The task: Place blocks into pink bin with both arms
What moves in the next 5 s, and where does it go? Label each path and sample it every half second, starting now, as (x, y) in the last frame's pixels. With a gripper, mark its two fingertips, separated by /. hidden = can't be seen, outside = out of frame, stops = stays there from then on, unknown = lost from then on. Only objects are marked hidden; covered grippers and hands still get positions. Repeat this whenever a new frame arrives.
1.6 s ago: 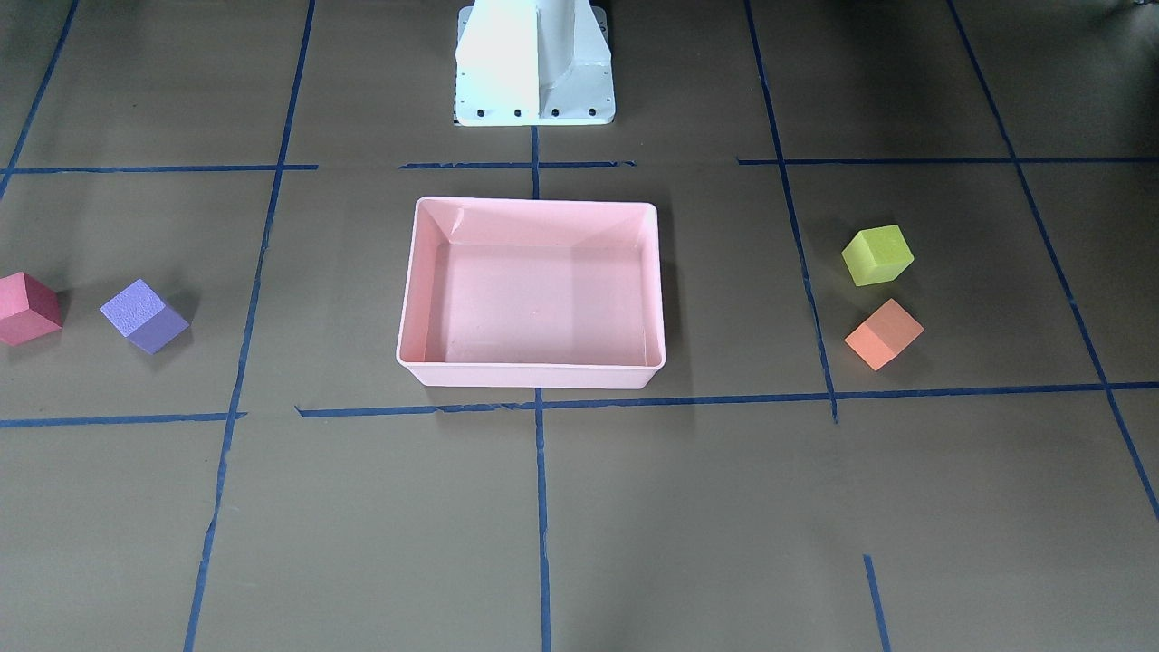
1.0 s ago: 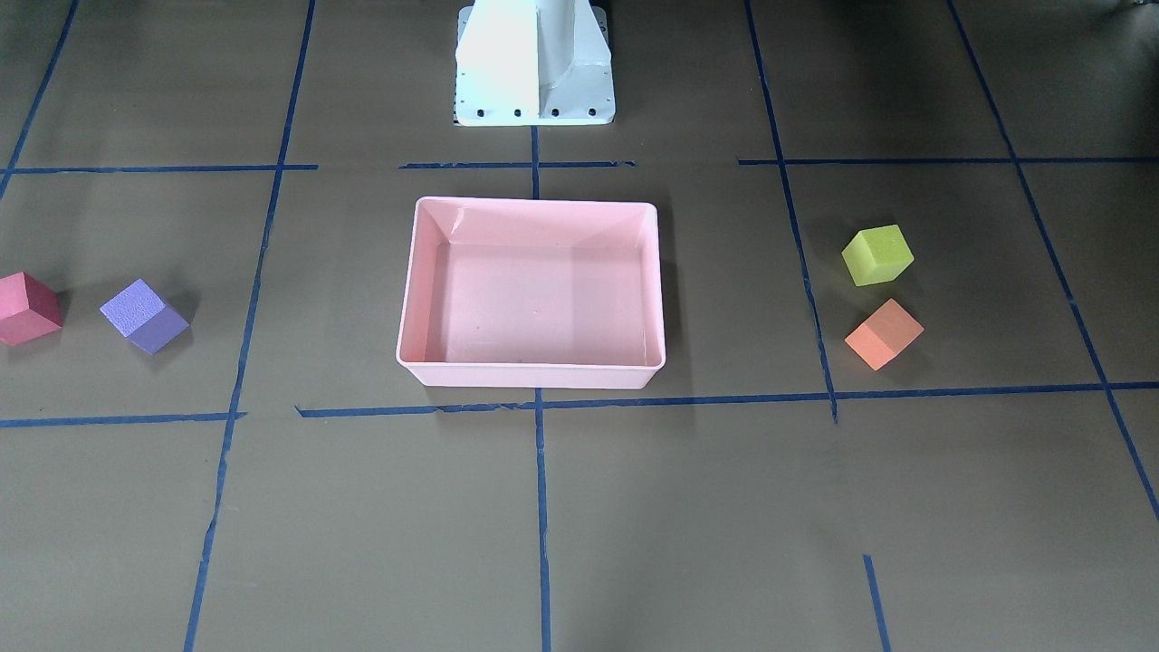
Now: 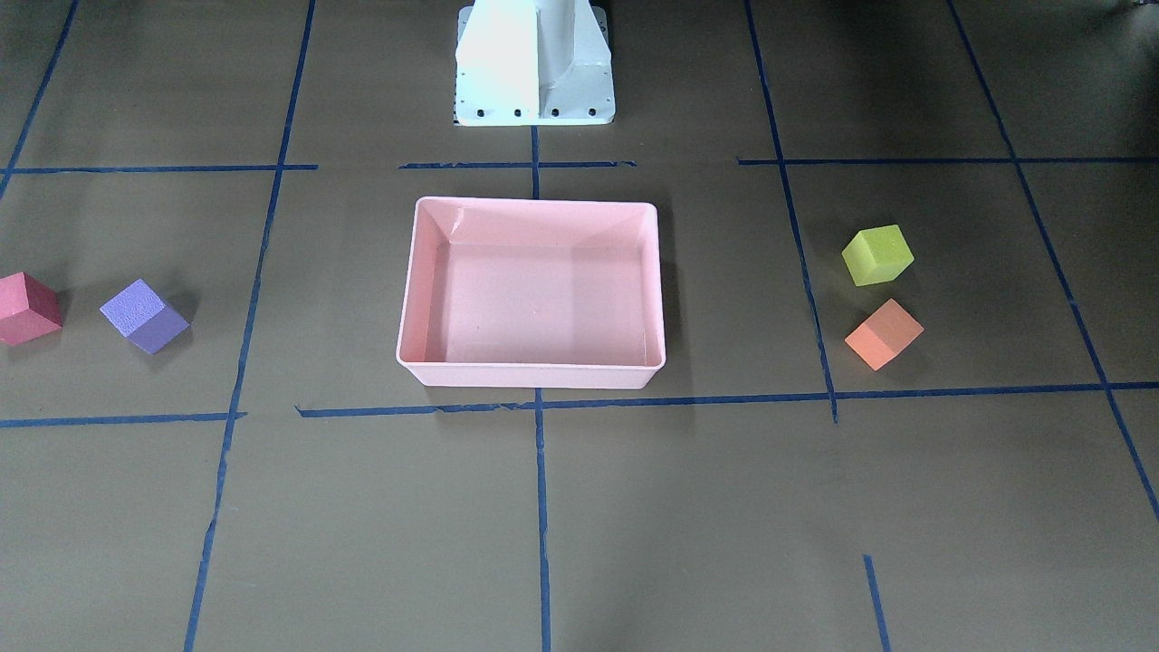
red block: (25, 308) (25, 308) (25, 308) (25, 308) (25, 308) (25, 308) (26, 311) (31, 306) (86, 243) (307, 225) (467, 228)
robot's left gripper: outside outside outside outside outside outside outside outside outside outside/(1150, 174) (1088, 218)/(1033, 214)
robot's right gripper: outside outside outside outside (29, 274)/outside (39, 280)/outside (39, 301)/outside (55, 293)/(5, 316) (155, 216)/(101, 238) (391, 184)/(343, 201) (505, 222)/(461, 230)

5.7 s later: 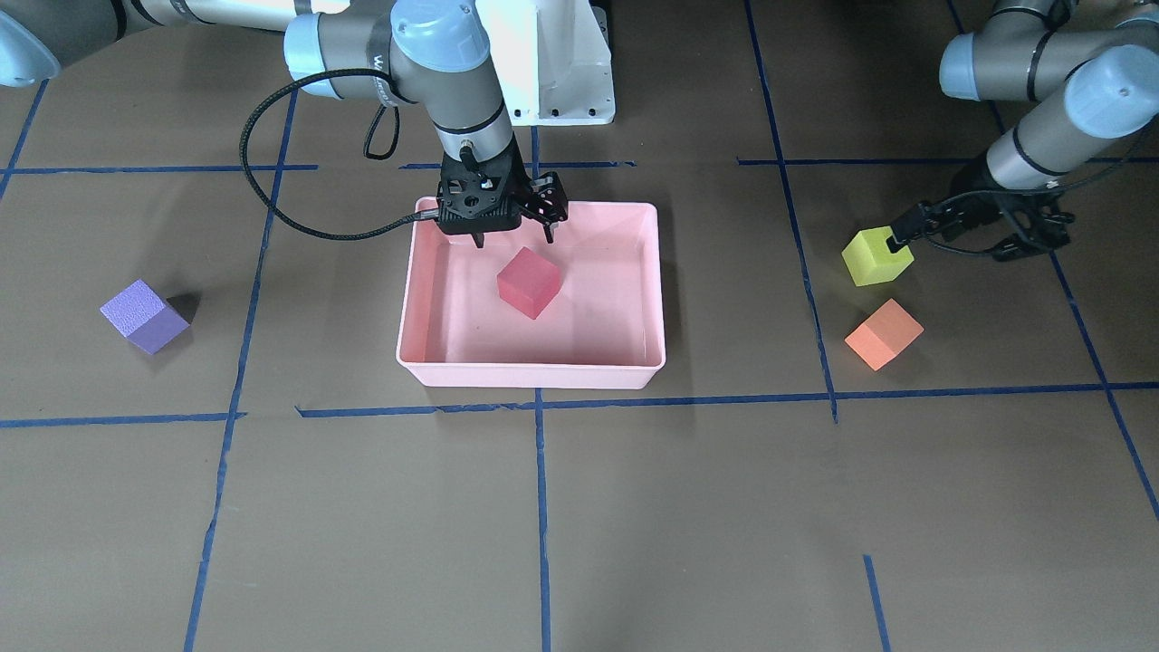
yellow block: (878, 255) (875, 255) (872, 254) (843, 253) (743, 252) (677, 264) (611, 276) (598, 279) stops
robot's left gripper: (940, 238)/(890, 248) (914, 243)/(863, 252) (906, 250)/(857, 259) (870, 249)/(841, 253) (749, 247)/(719, 250) (643, 251)/(611, 256) (611, 270)/(580, 276) (618, 268)/(572, 277) (624, 266)/(568, 277) (621, 263)/(565, 274) (610, 245)/(551, 250)
robot's right gripper: (549, 238)/(484, 243) (548, 229)/(481, 236) (429, 215)/(360, 223) (273, 251)/(200, 254) (148, 270)/(67, 278) (126, 291)/(50, 307) (131, 302)/(57, 333) (165, 296)/(98, 335) (178, 286)/(121, 332) (174, 289)/(119, 336) (162, 292)/(112, 332)

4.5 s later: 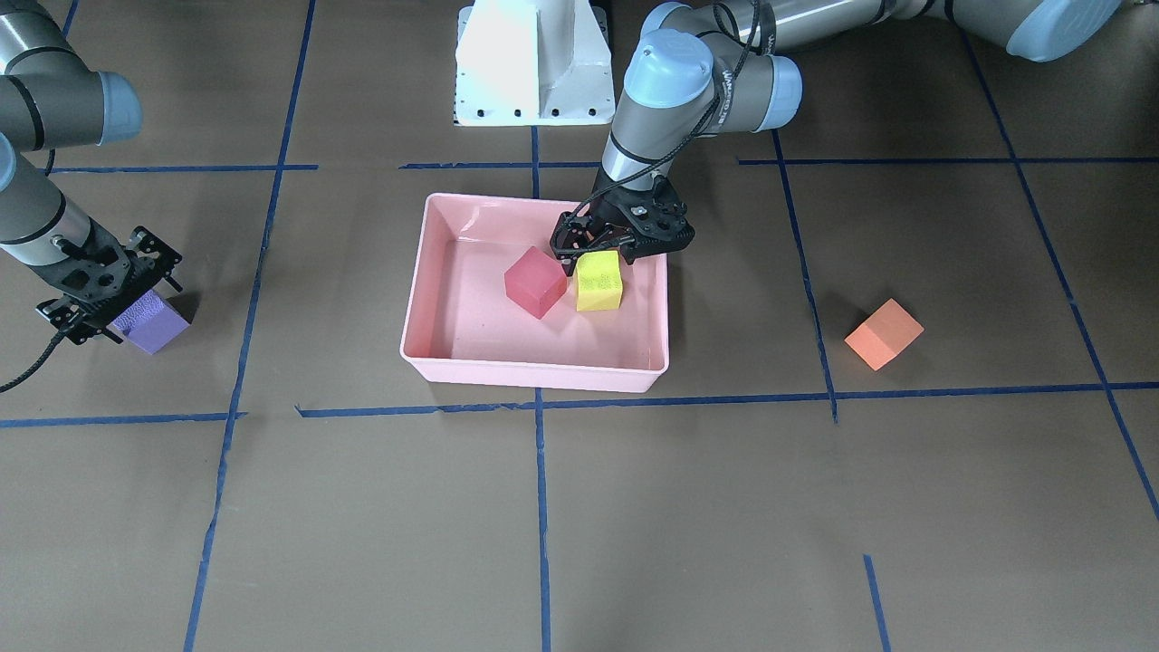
purple block: (145, 317) (144, 318) (200, 295) (291, 256) (358, 273) (421, 297) (485, 321) (498, 326) stops
orange block: (884, 335) (884, 335) (884, 335) (884, 335) (884, 335) (884, 335) (884, 335) (884, 335) (884, 335) (884, 335) (845, 322)
robot's left gripper: (621, 263)/(565, 274) (611, 246)/(552, 252) (647, 222)/(584, 217) (754, 248)/(689, 240) (867, 261)/(800, 250) (935, 266)/(866, 254) (976, 293)/(907, 283) (965, 312)/(904, 319) (934, 309)/(895, 342) (918, 315)/(885, 351) (904, 312)/(871, 346)
robot's right gripper: (174, 289)/(119, 336) (162, 291)/(111, 333) (161, 289)/(124, 317) (290, 241)/(244, 261) (468, 231)/(423, 238) (512, 272)/(468, 272) (521, 283)/(458, 282) (508, 263)/(440, 264) (493, 252)/(425, 254) (425, 234)/(353, 232) (398, 229)/(324, 225)

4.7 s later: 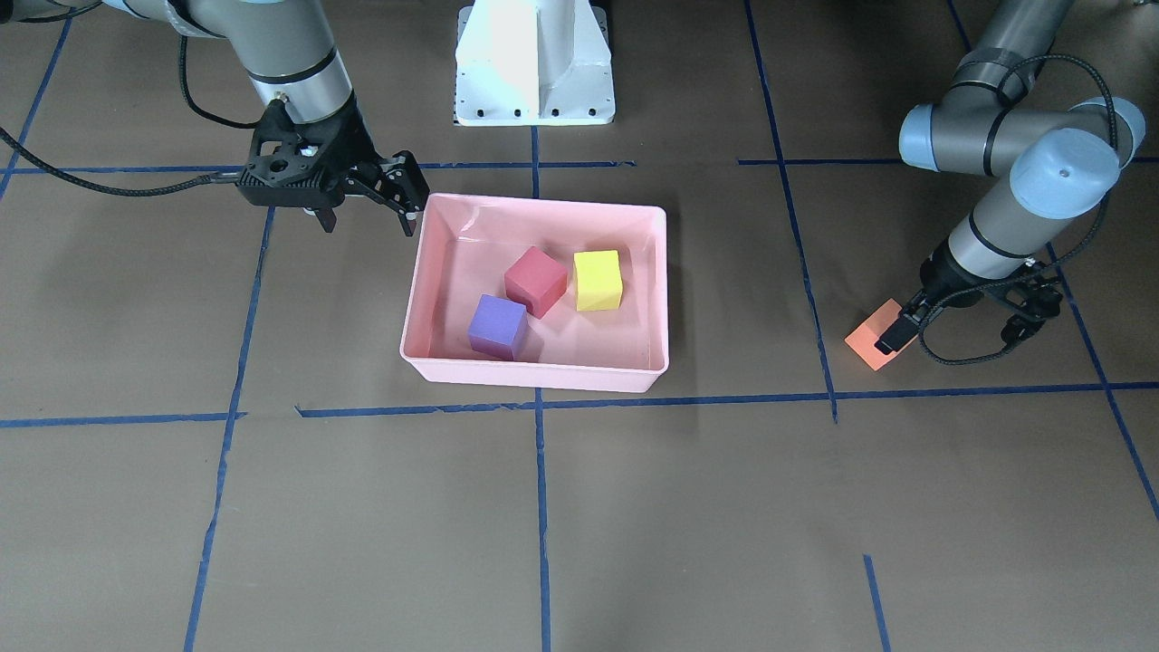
orange block: (884, 335) (827, 316) (771, 297) (714, 277) (637, 285) (573, 297) (575, 320) (576, 333) stops
robot's left gripper: (913, 314)/(880, 350) (902, 312)/(869, 345) (869, 309)/(846, 329) (744, 277)/(717, 290) (618, 261)/(586, 269) (585, 289)/(552, 297) (591, 300)/(550, 309) (609, 279)/(551, 285) (693, 236)/(635, 230) (822, 224)/(760, 212) (1030, 220)/(962, 205)
robot's right gripper: (411, 231)/(337, 228) (395, 230)/(321, 225) (385, 224)/(310, 220) (338, 204)/(262, 203) (326, 207)/(249, 205) (325, 212)/(248, 210) (324, 222)/(248, 219) (320, 213)/(243, 211) (269, 180)/(192, 179) (173, 175)/(91, 176) outside

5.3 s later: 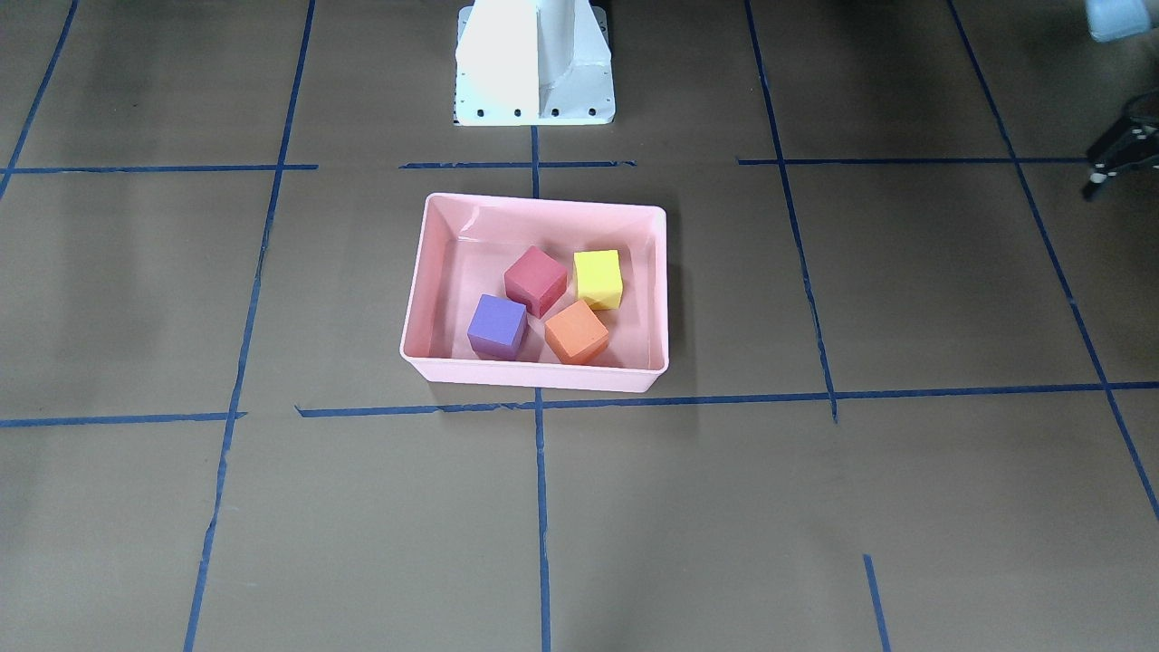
robot's left gripper: (1157, 217)/(1085, 201) outside outside outside outside stops

